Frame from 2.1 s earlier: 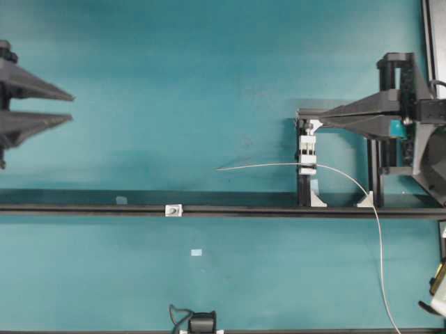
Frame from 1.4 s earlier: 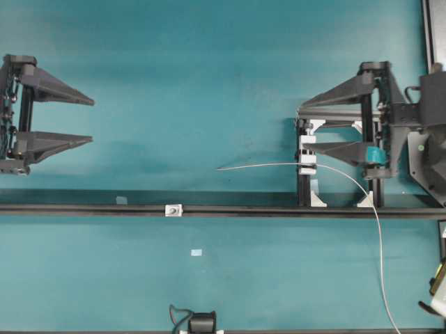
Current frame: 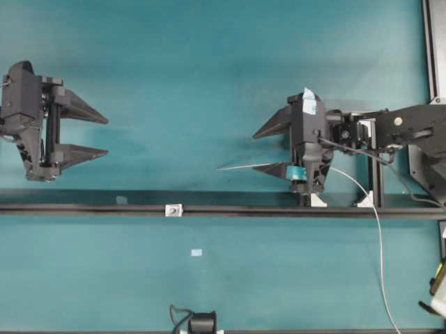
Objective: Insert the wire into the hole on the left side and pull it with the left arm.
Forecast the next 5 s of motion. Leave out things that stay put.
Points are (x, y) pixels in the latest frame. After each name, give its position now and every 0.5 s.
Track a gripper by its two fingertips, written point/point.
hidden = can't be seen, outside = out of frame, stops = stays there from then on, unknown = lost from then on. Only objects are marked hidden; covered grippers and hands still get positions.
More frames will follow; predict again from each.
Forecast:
thin white wire: (362, 189) (362, 189) (362, 189) (362, 189) (362, 189) (360, 188) (357, 190) (357, 195) (356, 200) (338, 214) (319, 230)
robot's left gripper: (107, 115)/(107, 165) (109, 116)/(108, 165) (109, 116)/(109, 165) (109, 116)/(109, 165) (109, 116)/(109, 165) (109, 116)/(109, 165) (113, 114)/(113, 164) (118, 112)/(117, 162) (125, 117)/(125, 166) (133, 154)/(125, 204) (138, 182)/(124, 230)
robot's right gripper: (259, 173)/(261, 136) (256, 175)/(259, 140) (250, 177)/(254, 142) (247, 176)/(251, 143) (250, 161)/(250, 160) (251, 160)/(251, 159) (263, 146)/(263, 145) (277, 138)/(277, 137) (283, 148)/(284, 147) (270, 180)/(270, 178) (245, 212)/(245, 211)

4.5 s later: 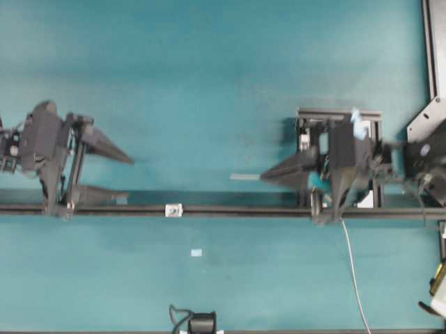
thin white wire: (338, 214) (318, 230) (305, 237) (304, 237) (302, 238) (304, 239) (303, 238) (301, 236) (298, 234) (296, 234) (291, 234)
robot's left gripper: (133, 155)/(125, 204) (138, 182)/(124, 230) (147, 184)/(134, 229) (151, 183)/(138, 229) stops
robot's right gripper: (269, 180)/(269, 179) (245, 212)/(245, 211) (239, 210)/(239, 209) (239, 209)/(239, 208) (236, 211)/(236, 210) (234, 216)/(234, 215) (233, 215)/(233, 214) (233, 214)/(233, 213) (226, 213)/(226, 212) (223, 213)/(223, 212) (217, 213)/(217, 212)

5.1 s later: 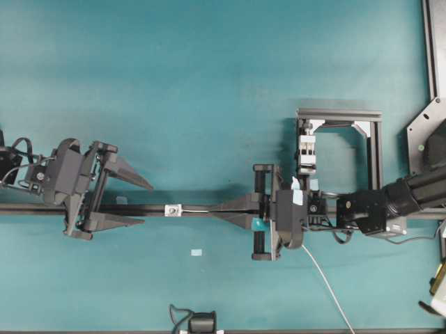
thin white wire: (291, 234) (288, 234) (282, 234) (276, 233) (274, 234) (271, 234) (270, 235) (270, 235) (266, 239) (258, 243) (243, 241)
robot's left gripper: (153, 184)/(140, 229) (153, 184)/(140, 230) (153, 184)/(140, 230) (152, 184)/(140, 230) (152, 184)/(140, 230) (160, 190)/(150, 232) (165, 197)/(157, 231) (161, 213)/(161, 213) (161, 213)/(161, 213) (151, 209)/(151, 209) (114, 210)/(114, 210)
robot's right gripper: (216, 214)/(216, 212) (213, 213)/(213, 212) (207, 213)/(207, 212) (197, 214)/(197, 213) (190, 214)/(190, 213) (189, 214)/(190, 213) (190, 214)/(190, 213) (190, 214)/(190, 213) (190, 218)/(191, 212) (194, 232)/(195, 196) (198, 230)/(199, 194)

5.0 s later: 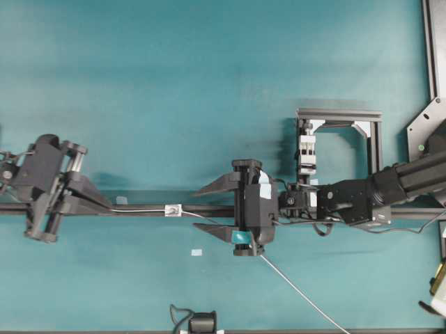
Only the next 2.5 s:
robot's left gripper: (112, 210)/(112, 210) (84, 205)/(84, 205) (85, 201)/(83, 207) (97, 163)/(87, 206) (99, 149)/(90, 194) (99, 144)/(91, 188)
robot's right gripper: (198, 230)/(199, 194) (198, 230)/(200, 194) (198, 230)/(200, 194) (200, 229)/(201, 193) (204, 211)/(206, 173) (206, 199)/(209, 162)

